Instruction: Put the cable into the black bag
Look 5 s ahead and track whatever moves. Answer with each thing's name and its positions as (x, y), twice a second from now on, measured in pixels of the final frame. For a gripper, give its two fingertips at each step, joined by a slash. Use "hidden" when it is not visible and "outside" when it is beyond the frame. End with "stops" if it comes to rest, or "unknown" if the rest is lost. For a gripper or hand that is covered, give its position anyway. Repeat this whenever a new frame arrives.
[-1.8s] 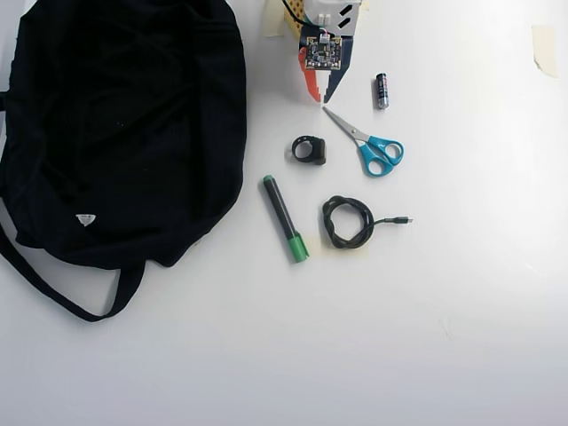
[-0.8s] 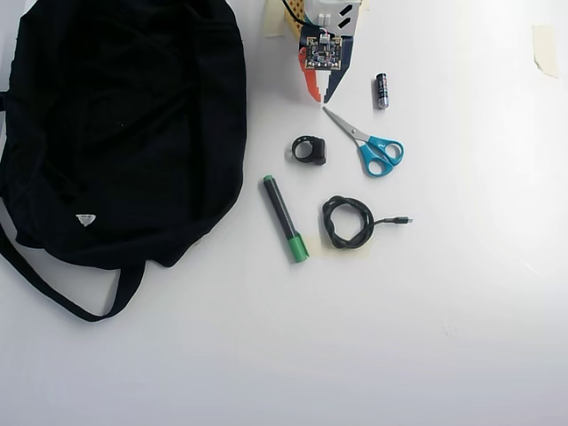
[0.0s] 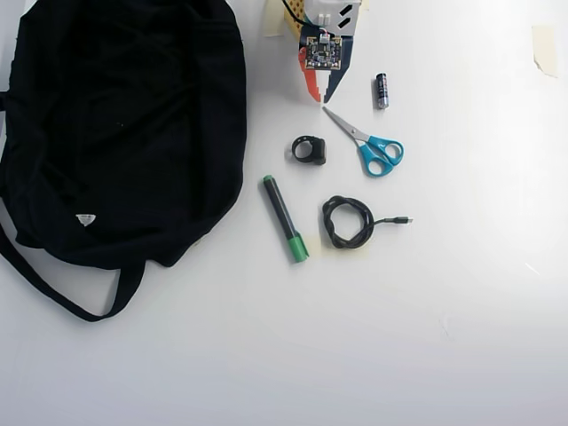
gripper: (326, 100)/(326, 100) (326, 100)/(326, 100) (326, 100)/(326, 100) (326, 100)/(326, 100) (326, 114)/(326, 114) (331, 130)/(331, 130) (358, 147)/(357, 147) (380, 207)/(380, 207) (387, 241)/(387, 241) (359, 243)/(358, 243) (346, 241)/(346, 241)

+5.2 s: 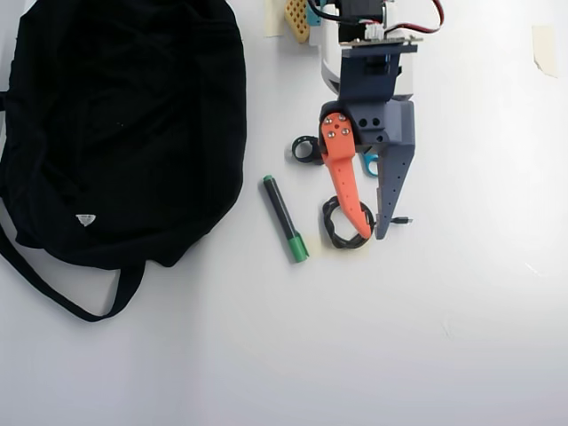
gripper: (370, 242)/(370, 242) (377, 192)/(377, 192) (367, 160)/(367, 161) (366, 160)/(366, 160) (367, 155)/(365, 156) (363, 165)/(350, 176) (359, 195)/(346, 205) (357, 213)/(344, 222) (358, 215)/(344, 223) (357, 213)/(330, 229) (359, 211)/(328, 226)

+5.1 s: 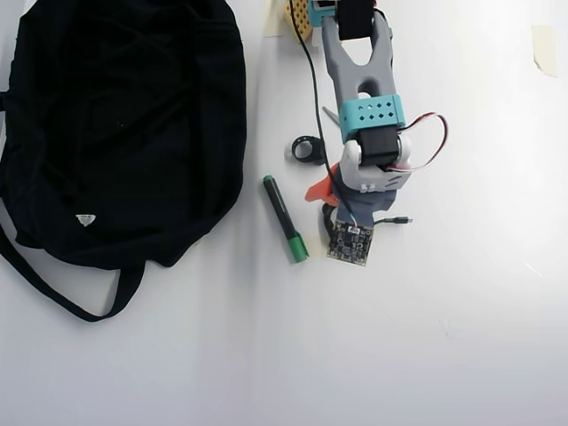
coiled black cable: (356, 222) (356, 222) (356, 222) (356, 222) (356, 222) (358, 227) (361, 236) (374, 232) (385, 220) (388, 189) (392, 146)
gripper: (359, 213)/(328, 228) (357, 223)/(327, 236) (345, 222)/(315, 233) (344, 223)/(315, 233) (342, 223)/(322, 230) (342, 223)/(336, 225) (341, 223)/(340, 223) (352, 218)/(350, 219) (358, 217)/(356, 218) (358, 196)/(357, 197) (360, 149)/(359, 150)

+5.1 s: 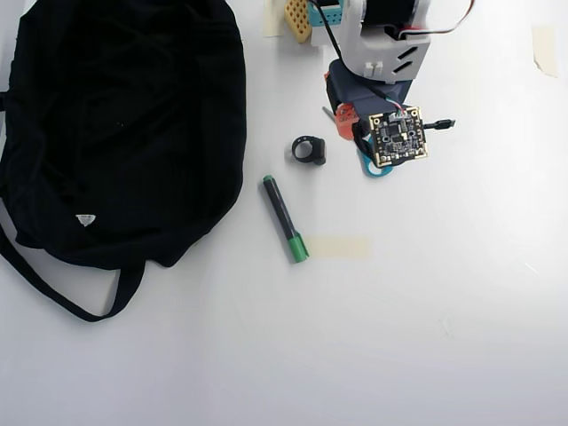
coiled black cable: (392, 138) (390, 115) (375, 115) (290, 110) (168, 96) (138, 89) stops
gripper: (359, 144)/(357, 145) (357, 116)/(356, 118) (352, 119)/(350, 120) (273, 124)/(270, 124) (172, 86)/(170, 85) (117, 66)/(108, 58) (146, 83)/(146, 83) (323, 89)/(323, 90) (349, 77)/(349, 77) (343, 99)/(343, 99) (340, 104)/(339, 104)

